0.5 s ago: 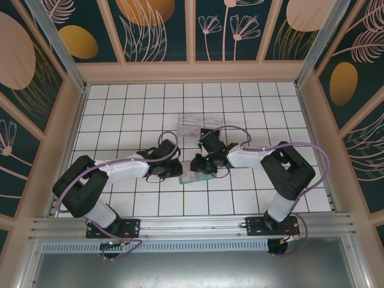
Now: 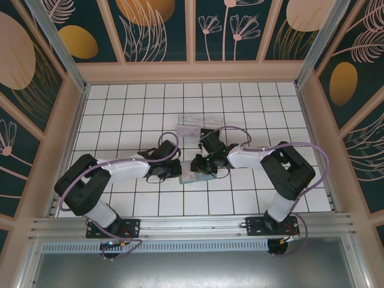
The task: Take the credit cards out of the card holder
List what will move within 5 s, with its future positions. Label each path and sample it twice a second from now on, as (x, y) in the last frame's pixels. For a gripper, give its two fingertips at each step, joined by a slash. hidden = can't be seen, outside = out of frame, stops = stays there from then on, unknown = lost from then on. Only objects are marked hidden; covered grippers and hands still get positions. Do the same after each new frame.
pink credit card: (188, 172) (188, 172) (188, 172) (188, 172) (189, 172) (190, 171) (194, 169) (201, 164) (208, 159) (199, 142) (195, 136)
robot's left gripper: (173, 170)/(174, 169) (174, 169)/(174, 169) (174, 169)/(175, 169) (175, 169)/(175, 169) (174, 169)/(175, 169) (174, 169)/(175, 169) (174, 169)/(175, 169) (175, 169)/(175, 169) (172, 167)/(174, 167) (162, 169)/(165, 168) (158, 172)/(161, 171)
robot's right gripper: (191, 170)/(195, 170) (191, 171)/(194, 171) (191, 173)/(193, 174) (190, 172)/(192, 173) (191, 172)/(193, 173) (192, 171)/(194, 171) (195, 170)/(196, 171) (203, 170)/(204, 170) (209, 160)/(209, 160) (208, 146)/(208, 146) (199, 131)/(199, 131)

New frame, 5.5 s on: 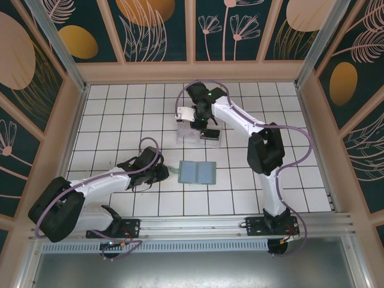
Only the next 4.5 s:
robot's left gripper: (158, 171)/(161, 170) (158, 171)/(161, 170) (158, 171)/(161, 170) (158, 171)/(161, 170) (158, 171)/(161, 170) (157, 166)/(161, 165) (135, 151)/(156, 146) (104, 138)/(125, 131) (85, 146)/(104, 134) (92, 138)/(112, 130)
robot's right gripper: (193, 125)/(193, 125) (190, 130)/(190, 129) (190, 128)/(190, 128) (191, 128)/(191, 128) (190, 128)/(190, 125) (193, 116)/(194, 113) (222, 124)/(239, 113) (261, 138)/(283, 140) (262, 133)/(283, 136) (260, 130)/(281, 133)

